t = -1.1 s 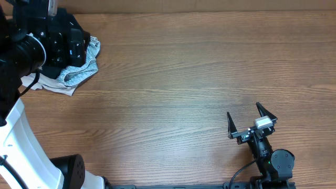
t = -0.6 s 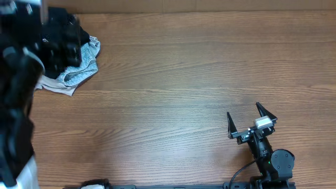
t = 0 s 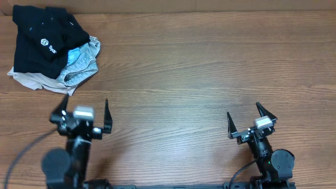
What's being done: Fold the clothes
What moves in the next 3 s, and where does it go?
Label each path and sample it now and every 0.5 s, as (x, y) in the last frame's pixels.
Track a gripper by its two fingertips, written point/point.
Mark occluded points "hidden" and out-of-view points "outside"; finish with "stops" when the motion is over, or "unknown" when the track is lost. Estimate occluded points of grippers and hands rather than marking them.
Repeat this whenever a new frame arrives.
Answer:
robot's left gripper: (68, 93)/(105, 98) (81, 107)/(112, 110) (85, 110)/(115, 113) stops

